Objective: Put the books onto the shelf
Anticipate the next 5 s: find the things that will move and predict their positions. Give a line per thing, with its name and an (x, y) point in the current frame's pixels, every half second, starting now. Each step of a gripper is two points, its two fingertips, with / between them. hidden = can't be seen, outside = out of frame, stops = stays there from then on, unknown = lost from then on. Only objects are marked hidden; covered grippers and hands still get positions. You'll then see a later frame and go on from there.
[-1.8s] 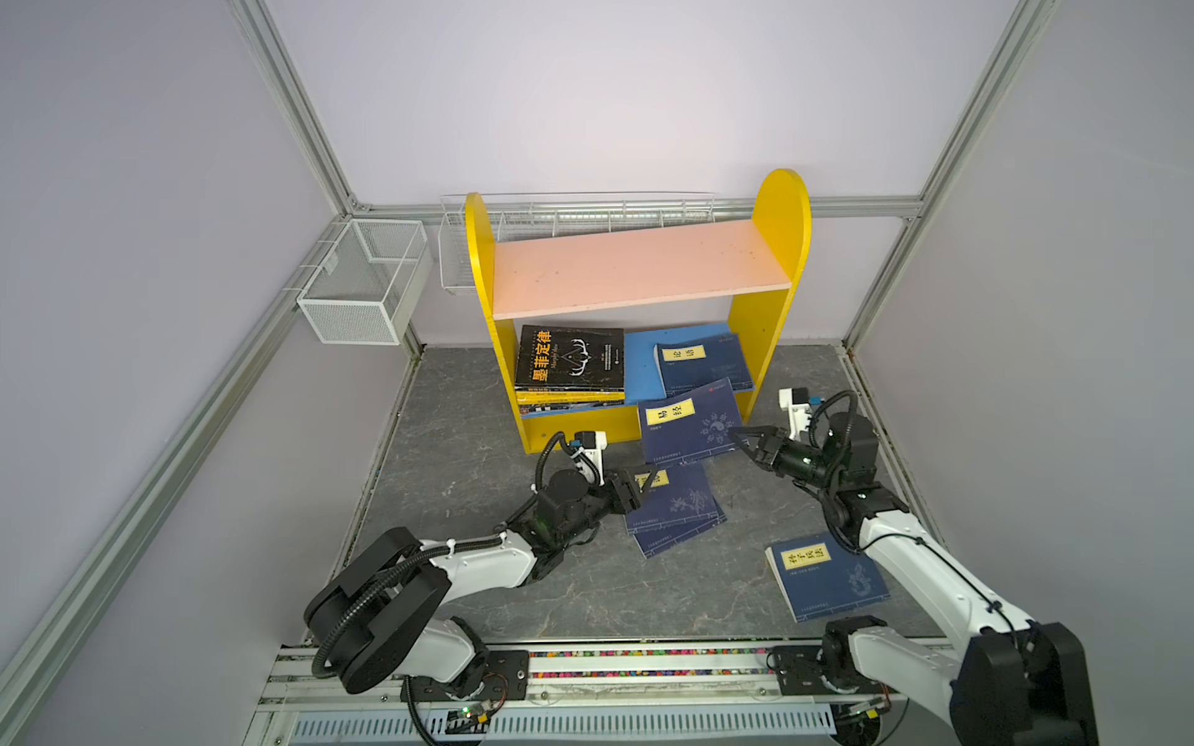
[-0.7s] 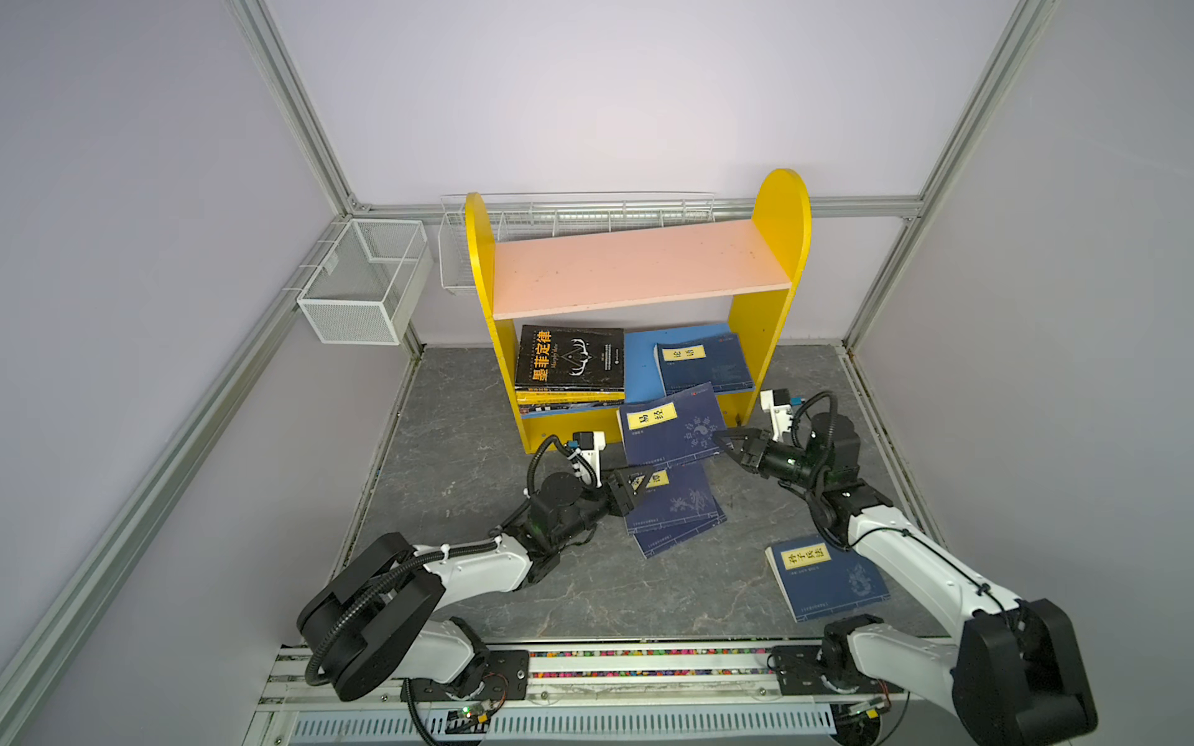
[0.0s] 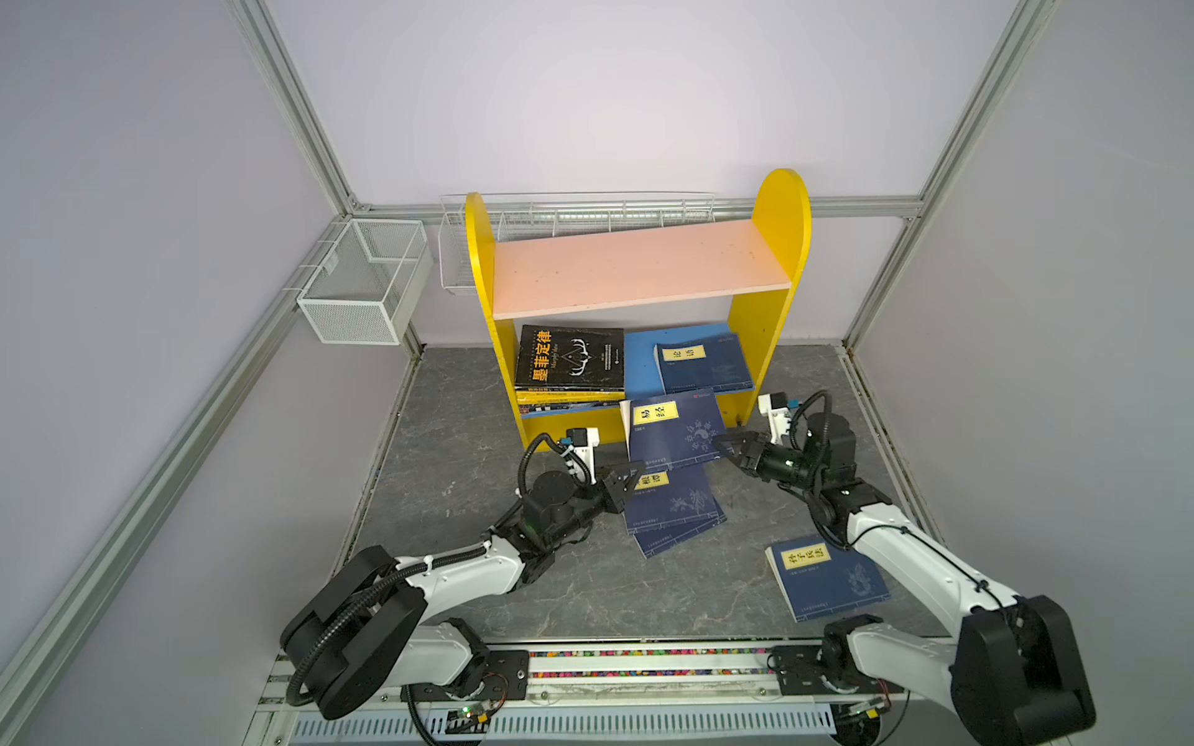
dark blue book with yellow label: (675, 429) (706, 377) (714, 360) stops
robot's left gripper: (639, 464)/(642, 464) (669, 418)/(672, 417) (691, 378)/(694, 377) (691, 380)/(694, 379) (689, 381)/(692, 380) (668, 384)/(708, 369) (664, 379)/(706, 364) (675, 392)/(711, 383) (686, 392)/(688, 392) (685, 398)/(687, 398) (681, 409)/(683, 408)
robot's right gripper: (712, 441)/(715, 443) (760, 460)/(778, 476) (757, 466)/(775, 479) stops

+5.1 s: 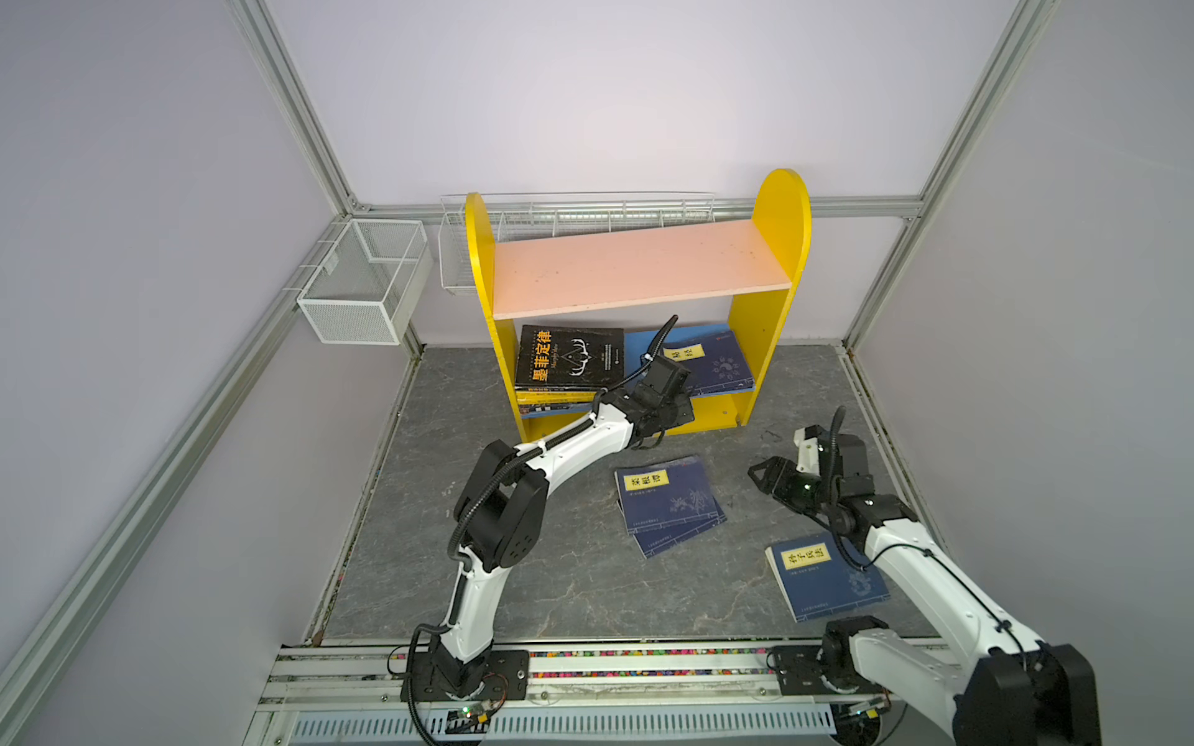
dark blue book with yellow label: (668, 492) (668, 492) (668, 492) (668, 492) (668, 492) (666, 492) (662, 492) (657, 490) (656, 481) (664, 462) (672, 444)
robot's left gripper: (679, 409)/(681, 408) (678, 397)/(680, 396) (670, 411)/(672, 411) (628, 471)/(630, 470) (620, 486)/(622, 485) stops
robot's right gripper: (749, 471)/(768, 483) (749, 472)/(767, 484) (749, 471)/(767, 483) (718, 494)/(738, 501) (708, 511)/(728, 517) (701, 510)/(720, 514) (695, 510)/(713, 514) (683, 490)/(698, 495) (688, 501)/(705, 508) (681, 495)/(690, 499) (688, 478)/(690, 479)

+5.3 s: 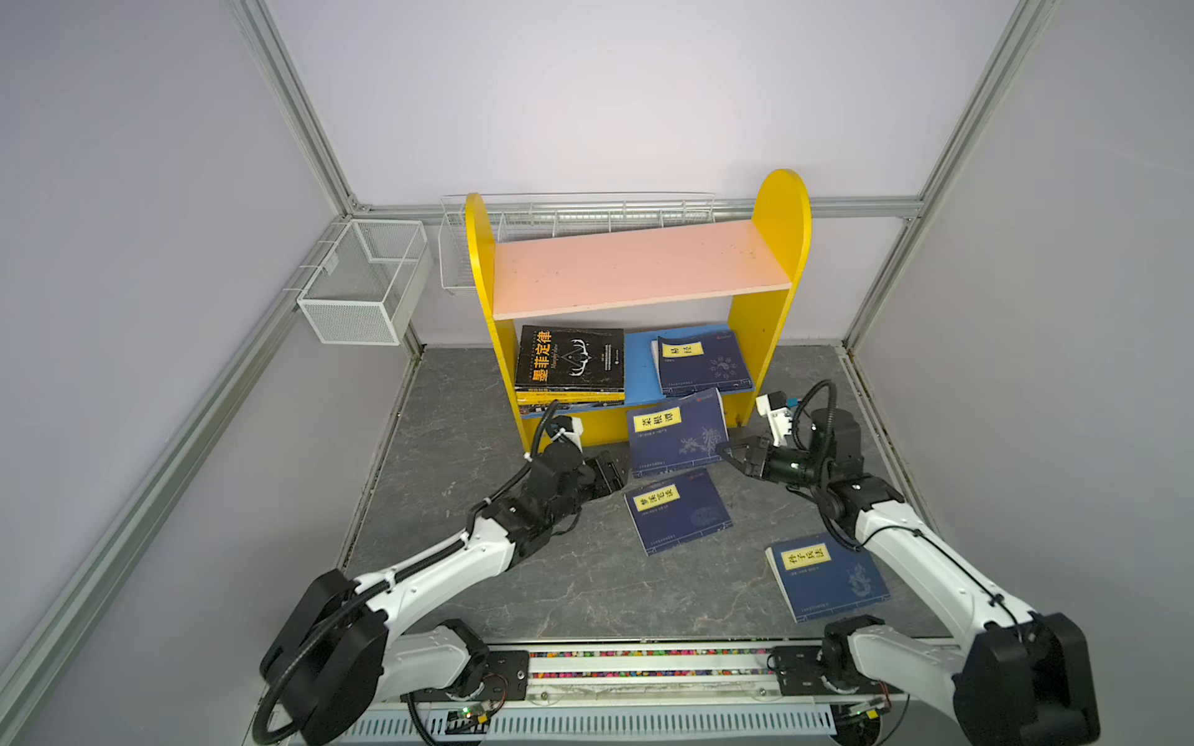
dark blue book with yellow label: (677, 433) (673, 419) (679, 416) (700, 379) (711, 354) stops
robot's left gripper: (601, 464)/(628, 455) (622, 458)/(641, 452) (641, 444)/(642, 443) (662, 396)/(664, 395) (686, 374)/(689, 373) (689, 370)/(692, 369) (680, 371)/(695, 365) (661, 374)/(703, 359) (670, 394)/(719, 391) (602, 490)/(649, 489) (607, 491)/(654, 489)
robot's right gripper: (715, 449)/(717, 449) (713, 436)/(714, 437) (718, 439)/(722, 441) (746, 458)/(760, 468) (747, 461)/(761, 470) (747, 464)/(762, 473) (747, 464)/(762, 473) (747, 464)/(761, 473) (736, 478)/(755, 485) (718, 503)/(740, 510) (712, 512)/(736, 519)

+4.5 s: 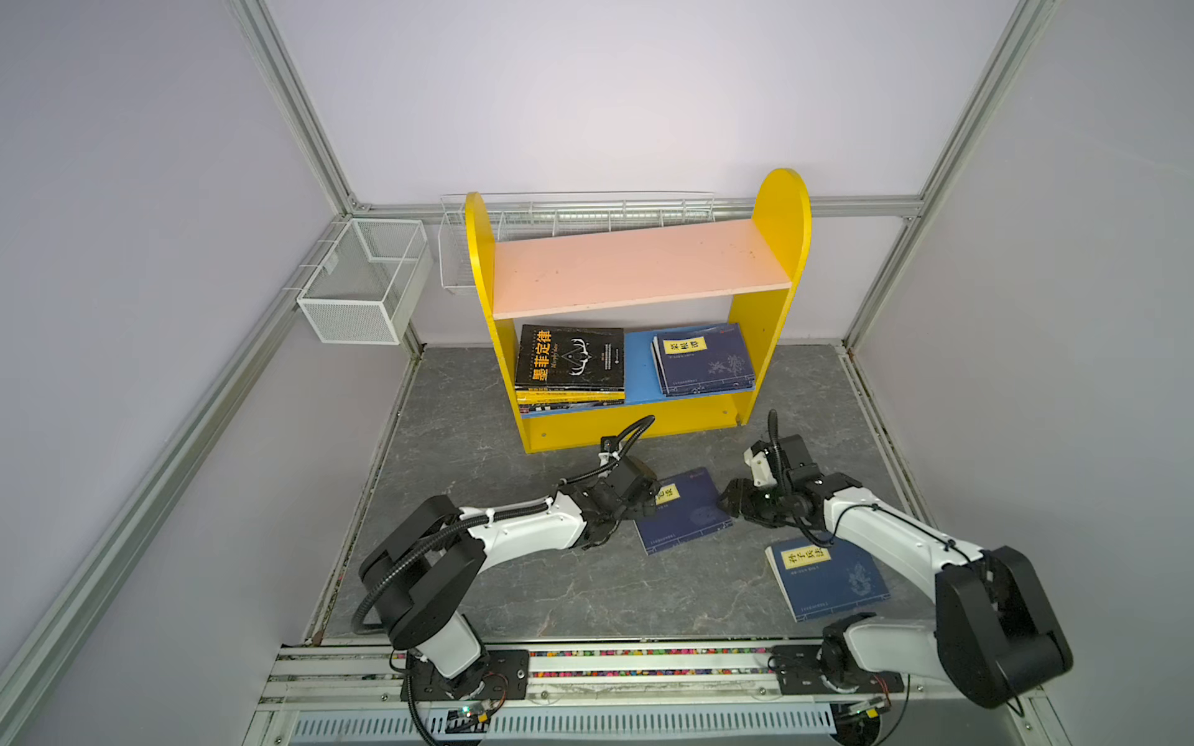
dark blue book with yellow label: (677, 509) (677, 509) (677, 509) (674, 509) (667, 507) (668, 506) (670, 498) (673, 479) (697, 463) (709, 446) (706, 426)
robot's left gripper: (600, 491)/(647, 489) (607, 493)/(653, 491) (614, 502)/(658, 505) (629, 500)/(671, 507) (629, 500)/(670, 507) (633, 501)/(663, 506) (654, 506)/(661, 507) (662, 469)/(667, 469) (658, 471)/(676, 469) (631, 463)/(659, 456) (660, 474)/(684, 471)
robot's right gripper: (717, 504)/(740, 511) (712, 511)/(736, 519) (711, 511)/(735, 518) (707, 515)/(727, 521) (697, 493)/(710, 496) (697, 506)/(712, 511) (704, 499)/(720, 505) (706, 478)/(724, 488) (715, 459)/(717, 460) (741, 445)/(743, 447) (740, 430)/(741, 432)

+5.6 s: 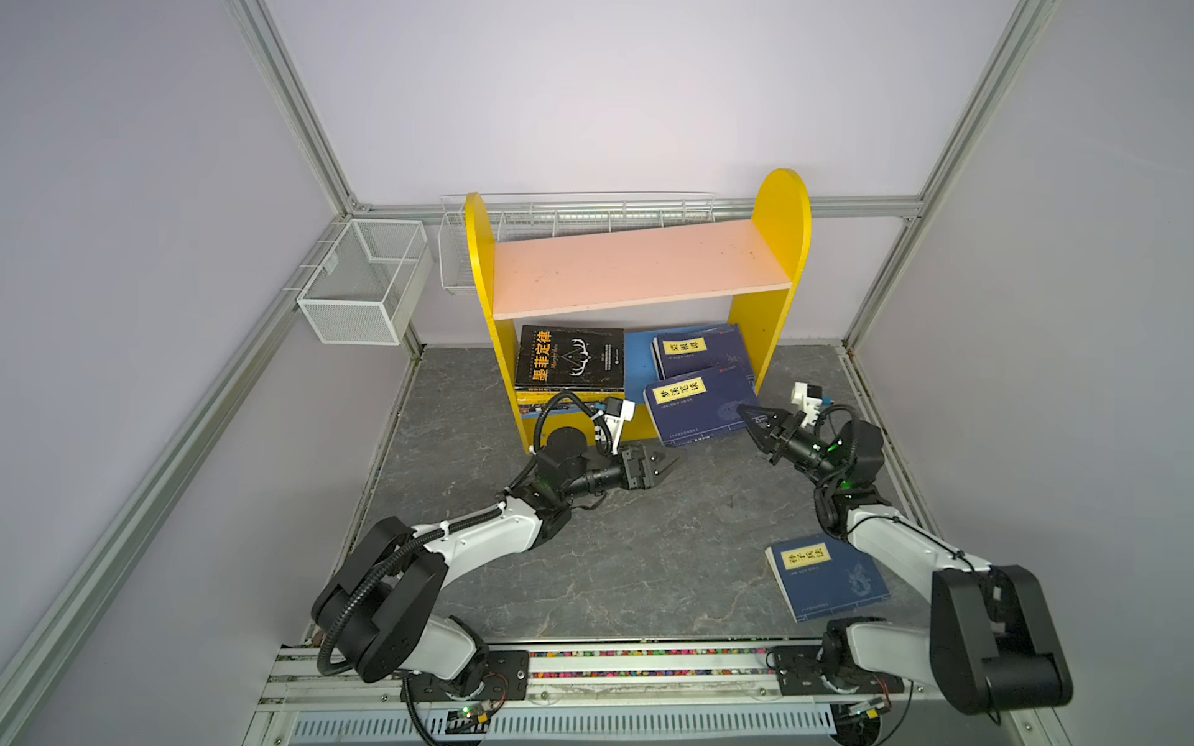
dark blue book with yellow label: (701, 403) (704, 400) (705, 413) (705, 426) (704, 430) (707, 419) (710, 378) (698, 347) (698, 347) (676, 369) (672, 373)
robot's left gripper: (664, 454)/(685, 456) (678, 432)/(689, 427) (672, 419)/(678, 416) (660, 419)/(667, 418) (659, 420)/(662, 420) (629, 429)/(647, 428) (578, 425)/(616, 419) (580, 438)/(618, 431) (585, 441)/(623, 435) (597, 443)/(634, 438) (603, 436)/(638, 429)
robot's right gripper: (739, 407)/(738, 409) (745, 401)/(744, 403) (737, 416)/(737, 418) (739, 424)/(741, 426) (739, 428)/(741, 429) (731, 424)/(733, 425) (741, 385)/(742, 387) (723, 347)/(724, 349) (718, 338)/(725, 344) (714, 347)/(734, 363) (720, 374)/(739, 388)

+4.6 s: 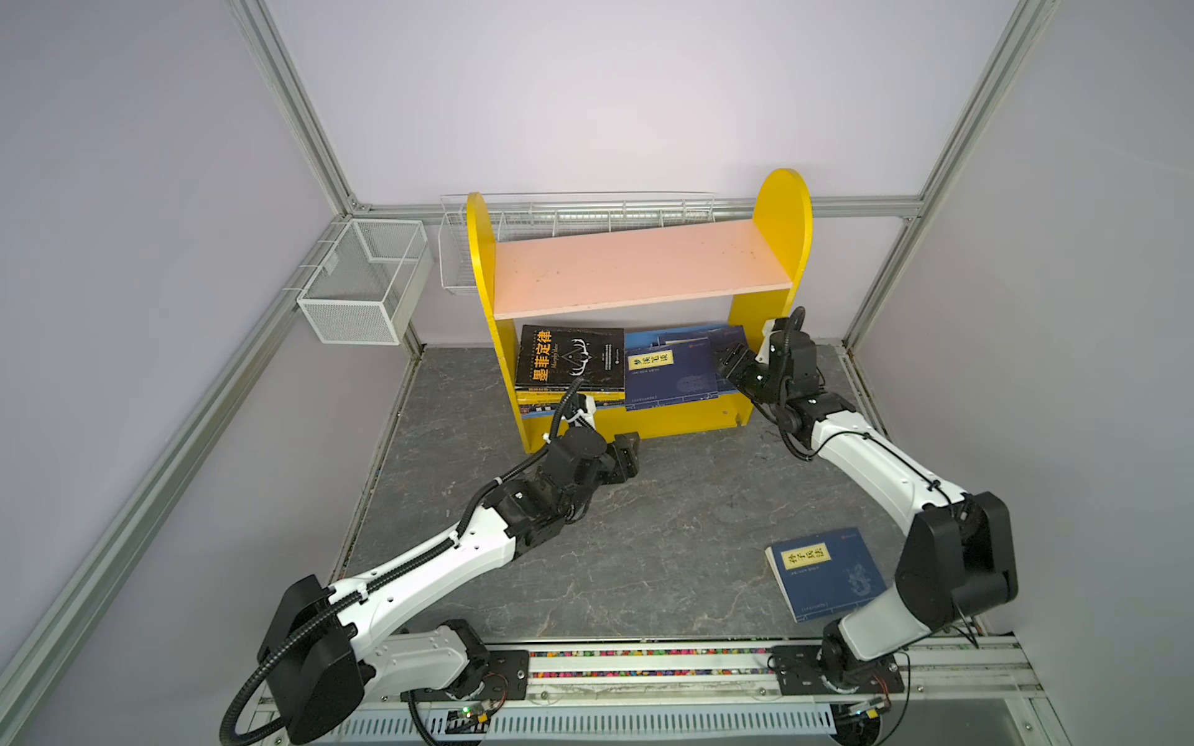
dark blue book with yellow label: (672, 373) (672, 373) (672, 373) (672, 371) (690, 352) (703, 351) stops
robot's right gripper: (714, 351)/(734, 367) (716, 377)/(734, 390) (702, 387)/(716, 397) (704, 383)/(707, 385) (727, 364)/(728, 366) (739, 364)/(741, 367) (745, 357)/(760, 375) (722, 398)/(728, 401) (714, 396)/(719, 398) (727, 386)/(733, 388) (725, 386)/(731, 388)

